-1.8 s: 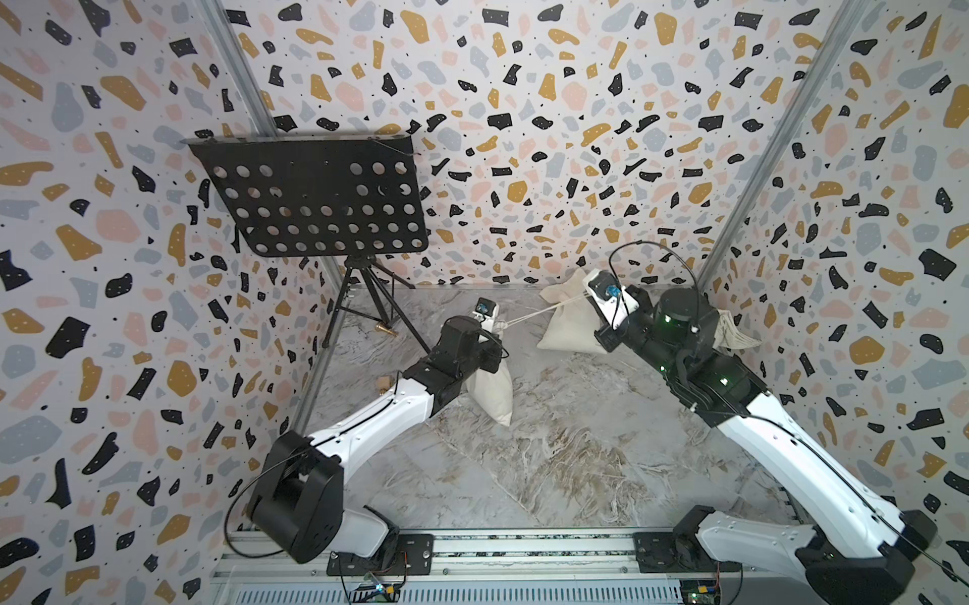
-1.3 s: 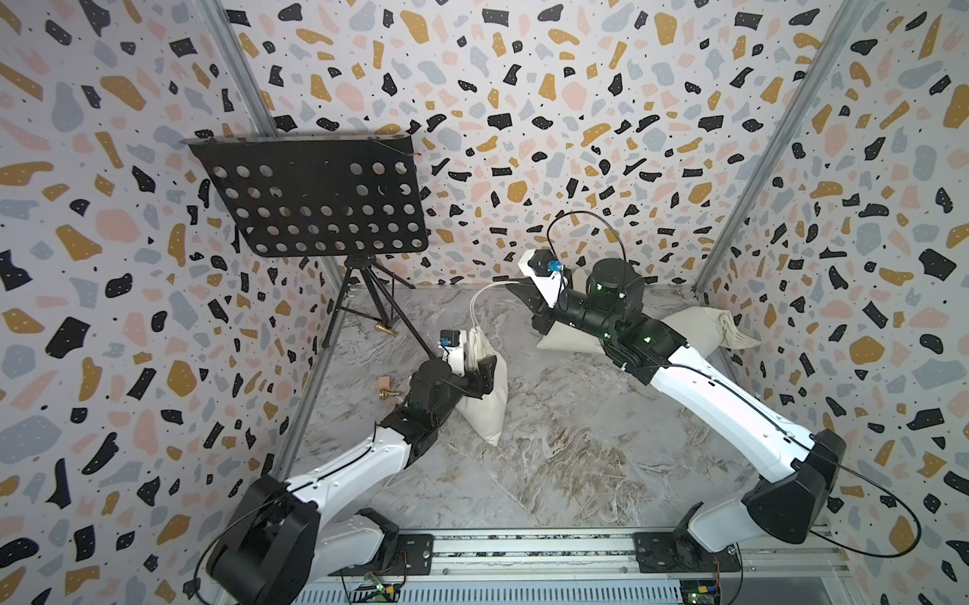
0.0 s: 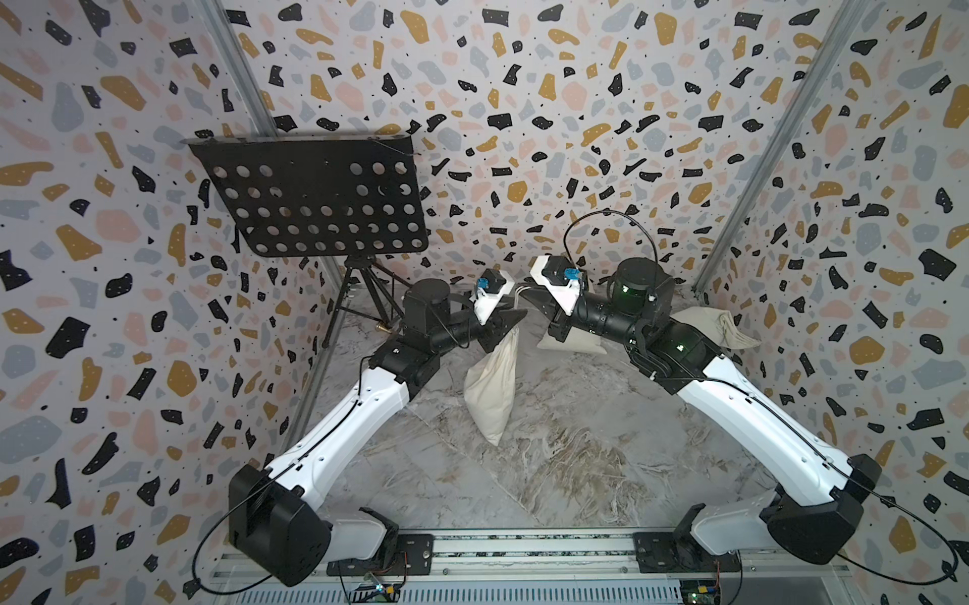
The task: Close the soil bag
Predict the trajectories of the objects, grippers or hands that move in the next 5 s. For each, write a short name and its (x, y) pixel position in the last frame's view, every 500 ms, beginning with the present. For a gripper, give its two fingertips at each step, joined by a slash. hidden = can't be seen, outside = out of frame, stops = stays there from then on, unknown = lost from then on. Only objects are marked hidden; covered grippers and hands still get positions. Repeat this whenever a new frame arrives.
cream drawstring soil bag: (492, 384) (486, 384) (489, 381) (501, 378) (501, 378) (497, 365) (514, 370) (512, 373) stops
left gripper: (527, 310)/(524, 316) (512, 295)/(509, 301) (509, 296)/(506, 303) (510, 301)/(507, 307) (509, 304)/(506, 310) (498, 296)/(495, 303) (499, 318)/(496, 324) (500, 311)/(497, 318) (500, 310)/(497, 316) (498, 314)/(495, 320) (490, 324)/(489, 330)
right gripper: (519, 290)/(519, 296) (536, 313)/(536, 319) (519, 321)/(507, 342) (504, 315)/(501, 328) (500, 322)/(497, 331) (501, 342)/(497, 348) (521, 357)/(515, 365) (528, 340)/(518, 358) (505, 332)/(497, 353) (496, 330)/(492, 346) (491, 338)/(491, 347)

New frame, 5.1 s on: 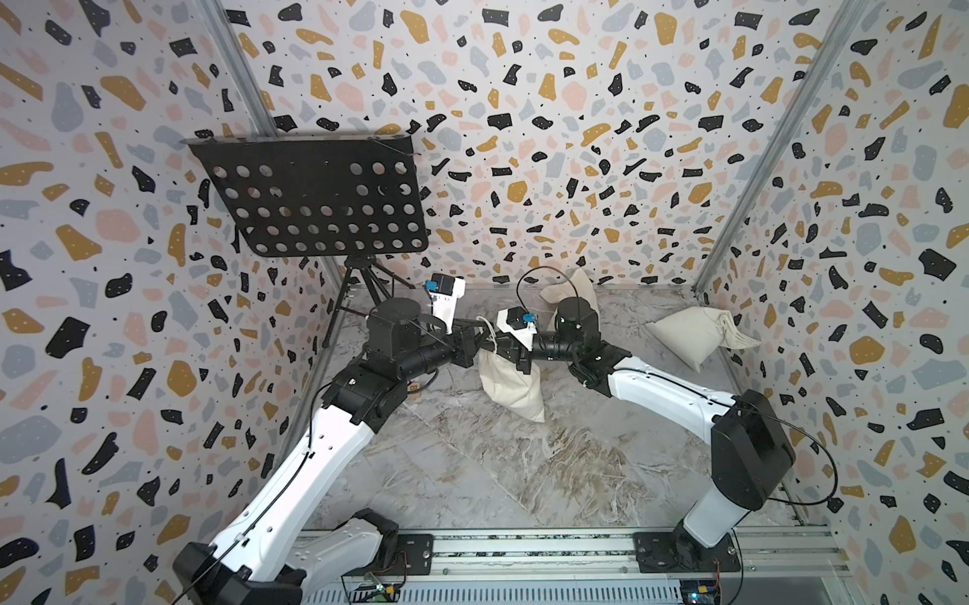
cream drawstring soil bag: (512, 380) (511, 378) (503, 374) (535, 381) (621, 349) (657, 358) (660, 362) (657, 361) stops
cream drawstring soil bag: (572, 318) (572, 318) (572, 318) (572, 318) (572, 318) (572, 318) (572, 318) (569, 318) (554, 354) (547, 402) (547, 401)
left gripper: (489, 325)/(488, 331) (484, 323)/(483, 329) (480, 319)/(478, 325) (486, 330)/(484, 337) (494, 352)/(488, 372) (484, 356)/(477, 376) (477, 355)/(472, 374) (477, 357)/(472, 375) (471, 358)/(468, 377) (468, 366)/(468, 384) (462, 363)/(462, 383)
right gripper: (491, 339)/(491, 348) (491, 339)/(491, 348) (503, 352)/(497, 363) (535, 358)/(531, 368) (622, 333)/(622, 345) (645, 330)/(646, 346) (587, 309)/(592, 328) (545, 310)/(553, 328) (541, 352)/(545, 365) (539, 387)/(545, 398) (503, 360)/(509, 372)

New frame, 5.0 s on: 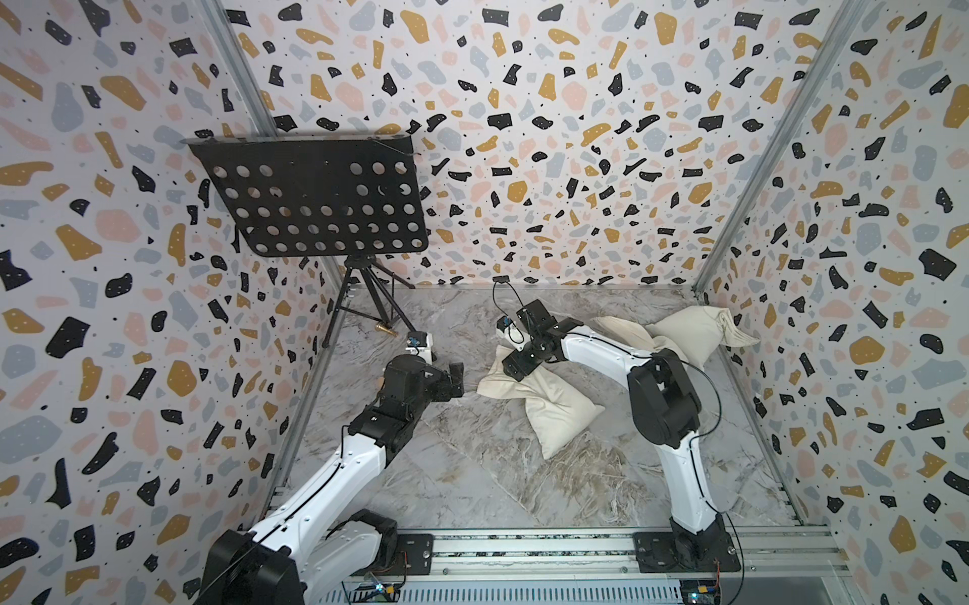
cream drawstring soil bag: (547, 401) (546, 394) (526, 356) (541, 396) (538, 379) (536, 387) (550, 380) (497, 360) (475, 363) (489, 377) (481, 372)
left gripper: (462, 363)/(462, 383) (460, 358)/(460, 378) (462, 345)/(460, 364) (464, 382)/(478, 391) (475, 377)/(486, 397) (500, 372)/(497, 381) (494, 355)/(491, 361) (481, 307)/(480, 313) (476, 317)/(473, 323) (475, 323)/(472, 329) (468, 331)/(465, 337)
right gripper: (503, 360)/(509, 372) (519, 350)/(524, 361) (528, 338)/(527, 344) (529, 359)/(526, 365) (533, 354)/(531, 360) (531, 358)/(530, 365) (548, 352)/(547, 358) (554, 330)/(548, 343) (507, 345)/(498, 362) (482, 344)/(477, 353) (480, 337)/(480, 346)

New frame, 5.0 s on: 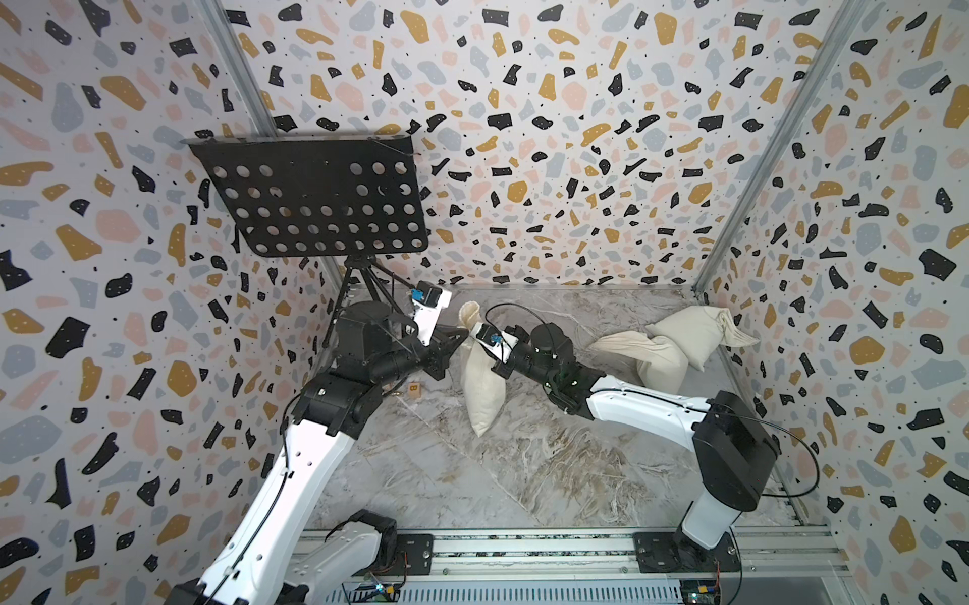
cream drawstring soil bag: (481, 372) (535, 332) (529, 364) (526, 367) (522, 368) (530, 363) (559, 352) (562, 369) (552, 373) (552, 374) (560, 370)
left gripper: (468, 331)/(465, 337) (478, 340)/(475, 346) (490, 349)/(487, 355) (485, 350)/(482, 356) (477, 352)/(474, 358) (468, 354)/(465, 360) (469, 350)/(466, 356) (472, 356)/(469, 362) (476, 356)/(473, 362) (476, 355)/(473, 361) (453, 349)/(452, 355)
right gripper: (480, 337)/(480, 346) (532, 330)/(532, 341) (539, 359)/(536, 367) (509, 359)/(505, 368) (482, 353)/(478, 363) (496, 338)/(494, 346) (539, 327)/(540, 336) (543, 357)/(541, 365) (505, 359)/(499, 373) (482, 354)/(478, 363) (508, 348)/(507, 358)

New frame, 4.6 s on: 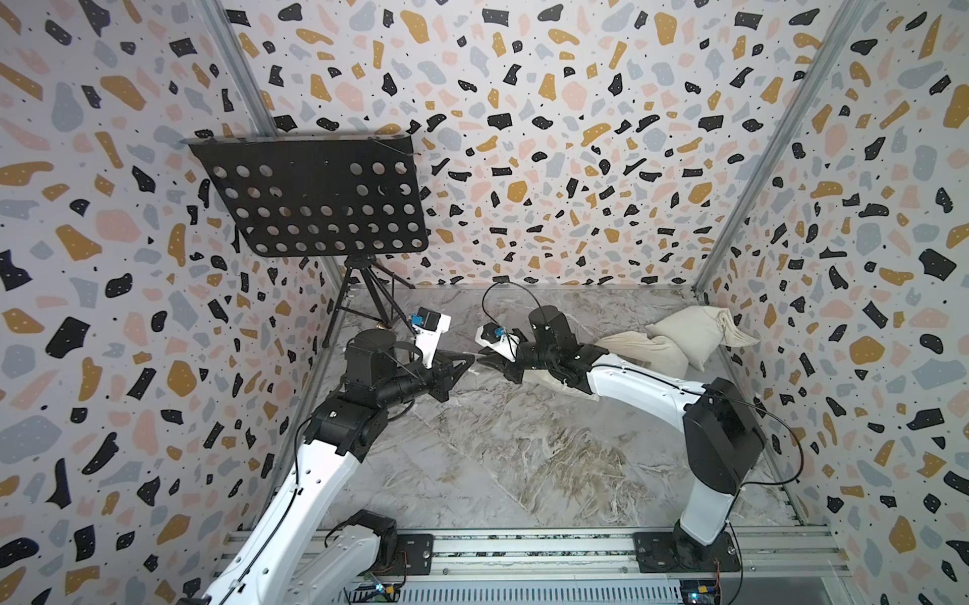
cream drawstring soil bag: (553, 374) (562, 369) (571, 365) (580, 360) (564, 361) (551, 368) (550, 372) (550, 372) (546, 376) stops
left gripper: (475, 355)/(472, 361) (447, 348)/(447, 354) (419, 340)/(421, 346) (391, 333)/(395, 339) (452, 353)/(456, 360) (503, 368)/(507, 375) (528, 367)/(530, 373) (531, 358)/(531, 365) (509, 358)/(507, 365) (497, 358)/(494, 365) (494, 355)/(491, 361)
right gripper: (478, 352)/(475, 360) (516, 347)/(515, 357) (553, 341)/(555, 354) (591, 336)/(595, 351) (557, 326)/(556, 335) (534, 327)/(531, 333) (530, 334)/(528, 340) (530, 337)/(528, 343) (517, 344)/(516, 350) (523, 356)/(521, 363) (509, 360)/(503, 373)

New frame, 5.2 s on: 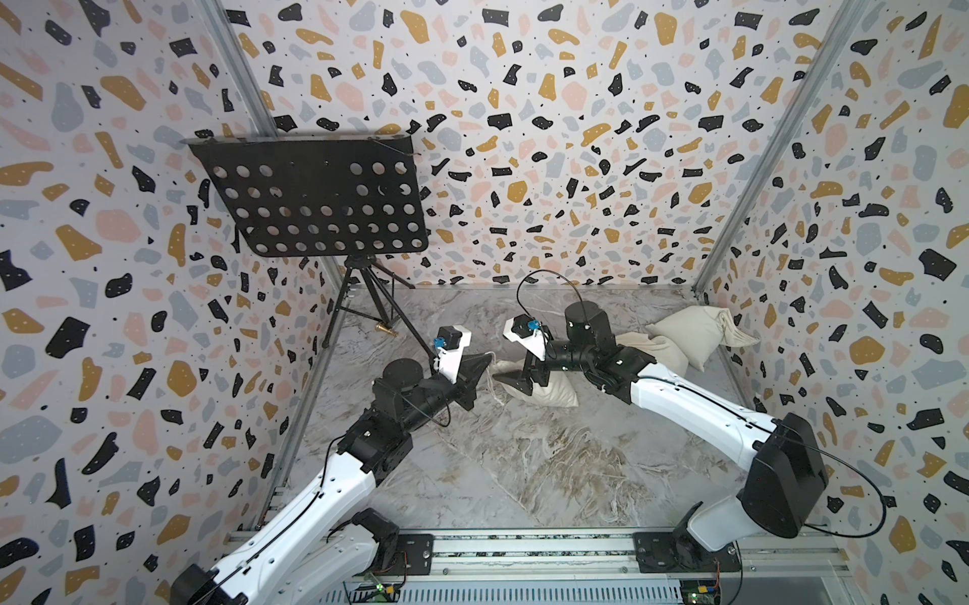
cream drawstring soil bag: (539, 383) (536, 384) (534, 385) (534, 389) (550, 368) (555, 352) (547, 357) (530, 375) stops
left gripper: (494, 354)/(491, 360) (493, 356)/(490, 362) (486, 365)/(483, 371) (470, 382)/(467, 389) (450, 353)/(452, 360) (472, 360)/(471, 368) (458, 372)/(460, 388) (428, 374)/(438, 394) (403, 374)/(432, 384) (378, 374)/(427, 374) (374, 374)/(424, 374)
right gripper: (501, 361)/(494, 377) (494, 357)/(491, 371) (486, 358)/(484, 370) (481, 368)/(477, 377) (547, 344)/(546, 354) (560, 308)/(560, 316) (525, 336)/(523, 343) (523, 403)/(523, 413) (579, 389)/(601, 392) (634, 375)/(678, 371) (633, 388)/(678, 383)

